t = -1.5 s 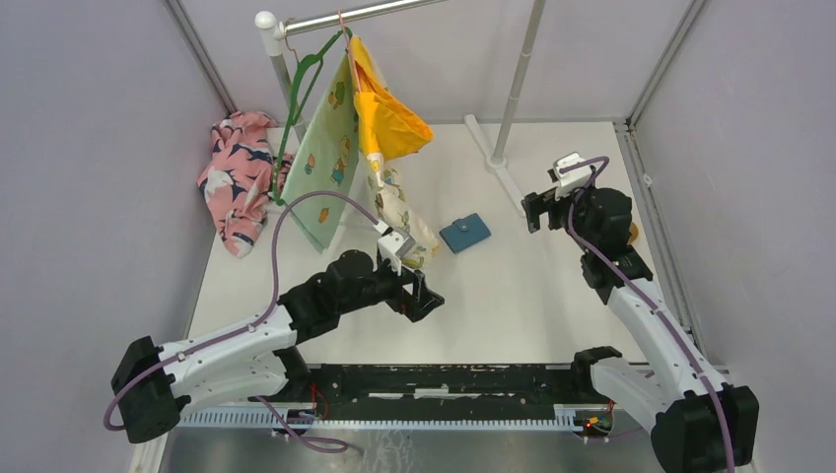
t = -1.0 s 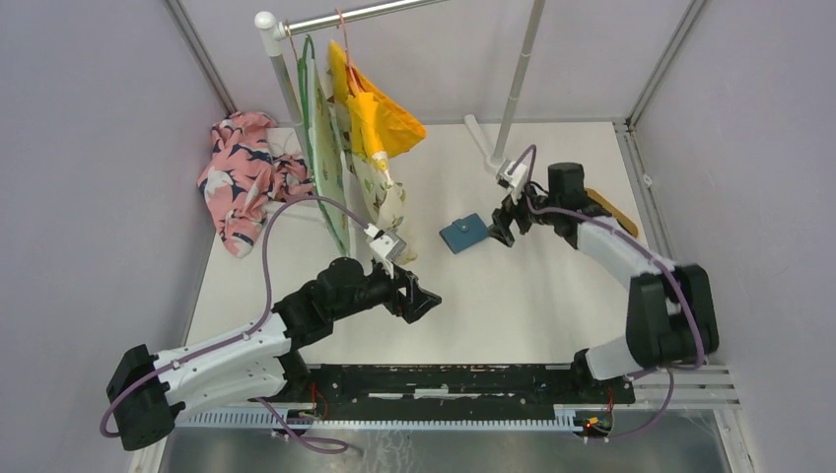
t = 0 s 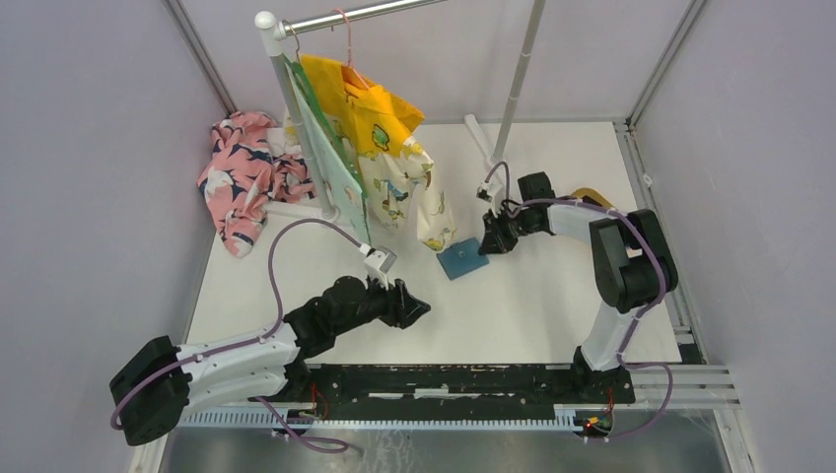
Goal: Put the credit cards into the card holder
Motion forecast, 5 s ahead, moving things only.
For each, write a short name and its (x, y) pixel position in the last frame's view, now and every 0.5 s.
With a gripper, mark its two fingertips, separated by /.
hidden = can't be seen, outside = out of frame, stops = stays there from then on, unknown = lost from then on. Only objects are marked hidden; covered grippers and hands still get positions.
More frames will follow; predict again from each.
blue card holder: (462, 259) (464, 283) (466, 308) (466, 308) (466, 306) (464, 305) (464, 304) (465, 303) (469, 302) (469, 301) (474, 290)
robot's left gripper: (415, 298)/(429, 305) (421, 306)/(433, 310) (432, 312)/(439, 313) (439, 313)/(447, 314) (449, 310)/(449, 310) (449, 310)/(449, 310) (449, 311)/(449, 311) (453, 312)/(453, 312) (454, 311)/(454, 311) (449, 311)/(451, 311) (436, 297)/(453, 308)
robot's right gripper: (479, 252)/(480, 251) (490, 296)/(491, 266) (470, 308)/(466, 292) (466, 307)/(464, 297) (467, 297)/(467, 297) (466, 298)/(465, 286) (466, 308)/(464, 291) (462, 293)/(462, 291) (468, 280)/(468, 280) (471, 269)/(471, 269) (477, 267)/(477, 267)

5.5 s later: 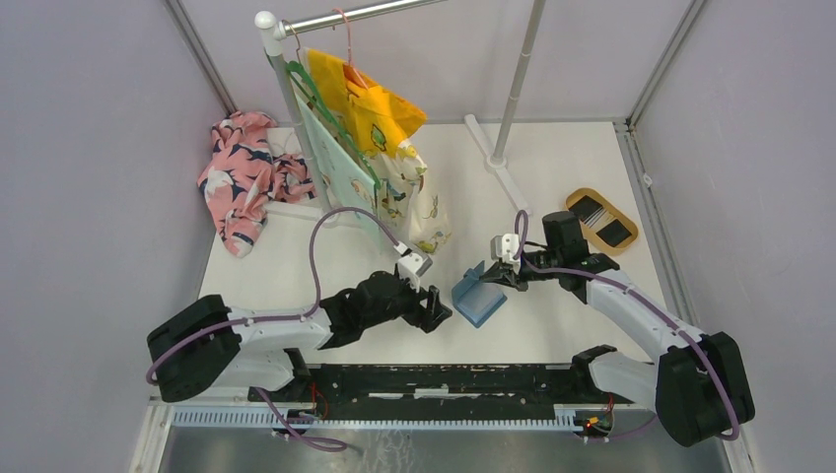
blue card holder: (478, 297) (479, 297) (474, 293) (477, 310) (479, 315) (479, 315) (480, 315) (480, 318) stops
robot's left gripper: (430, 294)/(450, 310) (444, 290)/(461, 303) (454, 290)/(454, 290) (453, 307)/(453, 307) (458, 308)/(458, 308) (458, 308)/(458, 308) (459, 308)/(459, 308) (459, 309)/(459, 309) (460, 310)/(460, 310) (460, 310)/(460, 310) (450, 307)/(460, 311)
robot's right gripper: (479, 278)/(479, 278) (479, 280)/(479, 280) (487, 294)/(484, 263) (488, 329)/(475, 299) (487, 330)/(474, 298) (486, 333)/(473, 300) (484, 328)/(476, 302) (482, 324)/(474, 296) (482, 330)/(471, 299) (480, 303)/(478, 278) (481, 292)/(481, 273)

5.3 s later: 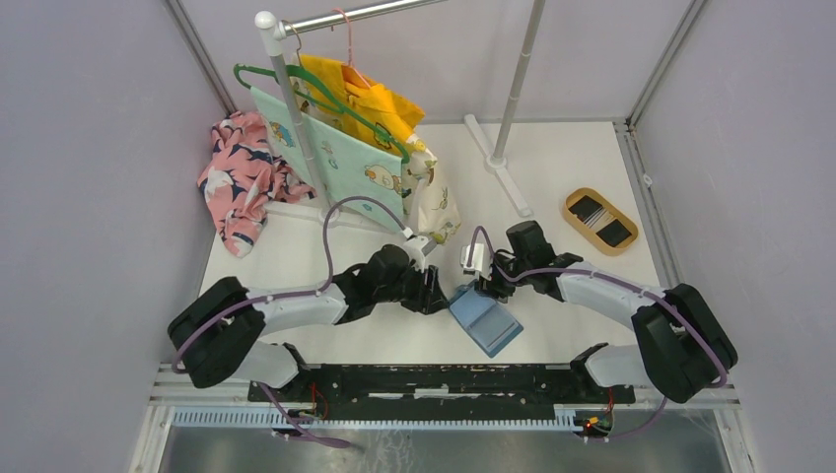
blue card holder: (486, 321) (488, 319) (490, 319) (490, 319) (490, 319) (490, 320) (489, 320) (489, 320) (487, 316) (482, 309) (479, 300)
robot's left gripper: (436, 299)/(448, 304) (461, 314)/(463, 315) (460, 319)/(462, 321) (460, 317)/(462, 318) (460, 317)/(462, 318) (460, 317)/(462, 318) (460, 317)/(462, 318) (460, 317)/(462, 318) (460, 310)/(464, 313) (457, 312)/(460, 315) (457, 316)/(460, 318)
robot's right gripper: (479, 293)/(481, 273) (484, 300)/(481, 275) (494, 334)/(484, 316) (495, 338)/(484, 320) (493, 334)/(483, 315) (492, 334)/(482, 314) (489, 330)/(481, 311) (486, 326)/(480, 310) (483, 313)/(479, 296) (479, 301)/(478, 278) (478, 295)/(479, 272)

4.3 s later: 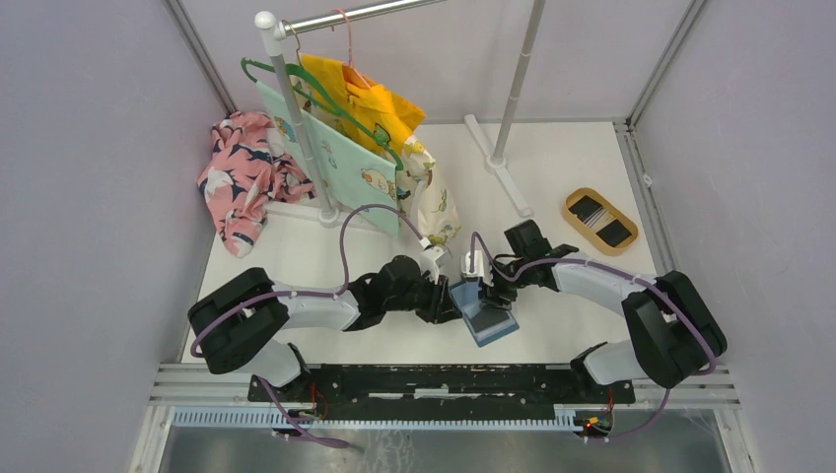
blue card holder: (483, 312) (480, 303) (479, 298) stops
robot's left gripper: (457, 312)/(461, 314) (457, 314)/(461, 317) (459, 313)/(462, 316) (458, 297)/(465, 298) (461, 293)/(468, 293) (459, 293)/(467, 292) (461, 293)/(469, 292) (463, 294)/(470, 292) (467, 292)/(473, 289) (474, 275)/(480, 273) (451, 259)/(460, 261)
robot's right gripper: (481, 306)/(479, 285) (477, 297)/(478, 274) (478, 291)/(480, 272) (479, 291)/(480, 272) (478, 291)/(480, 272) (478, 291)/(480, 272) (478, 291)/(480, 272) (478, 293)/(479, 273) (482, 291)/(483, 263) (488, 284)/(489, 256) (488, 284)/(489, 280)

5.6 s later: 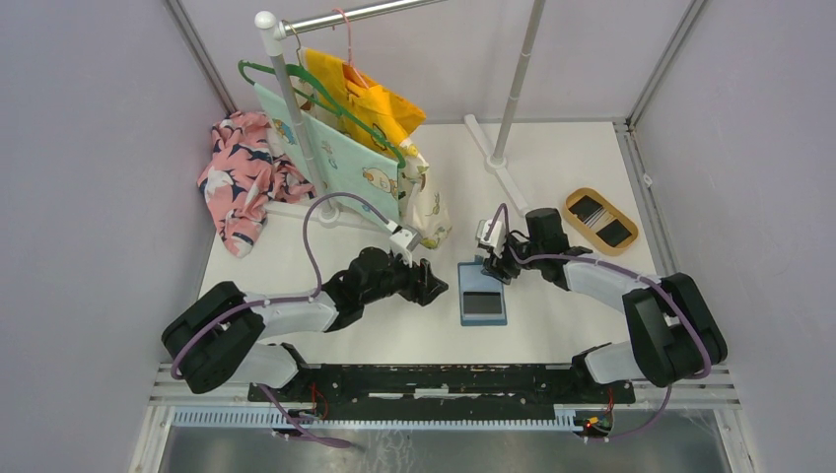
blue card holder: (482, 294) (481, 295) (475, 302) stops
oval wooden tray with cards: (601, 221) (601, 221) (601, 221) (601, 221) (600, 222) (598, 223) (587, 230) (576, 237) (568, 242) (560, 247) (560, 247)
robot's left gripper: (429, 274)/(447, 285) (419, 274)/(434, 286) (403, 277)/(418, 289) (398, 279)/(419, 289) (417, 230)/(446, 245) (404, 234)/(432, 253) (397, 236)/(426, 255) stops
robot's right gripper: (482, 271)/(487, 251) (471, 250)/(471, 250) (434, 307)/(427, 298) (478, 288)/(465, 250) (562, 220)/(591, 207) (566, 215)/(587, 204) (563, 224)/(573, 217) (530, 268)/(536, 254) (537, 251)/(555, 238) (540, 238)/(559, 244) (538, 226)/(555, 235)

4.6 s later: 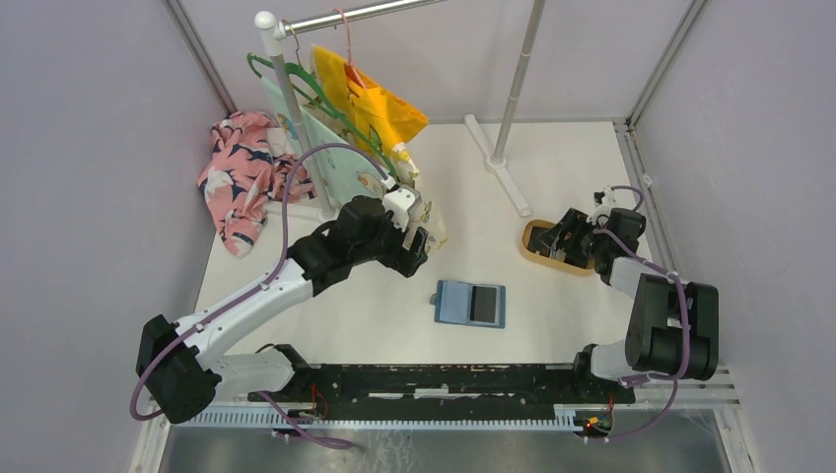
oval wooden tray with cards: (560, 247) (558, 247) (549, 250) (542, 250) (533, 252) stops
robot's right gripper: (540, 235)/(558, 243) (536, 225)/(553, 234) (526, 228)/(537, 237) (519, 227)/(526, 233) (511, 233)/(516, 238) (501, 241)/(504, 244) (501, 243)/(508, 245) (497, 248)/(505, 248) (498, 250)/(506, 249) (509, 243)/(515, 244) (509, 246)/(515, 247)

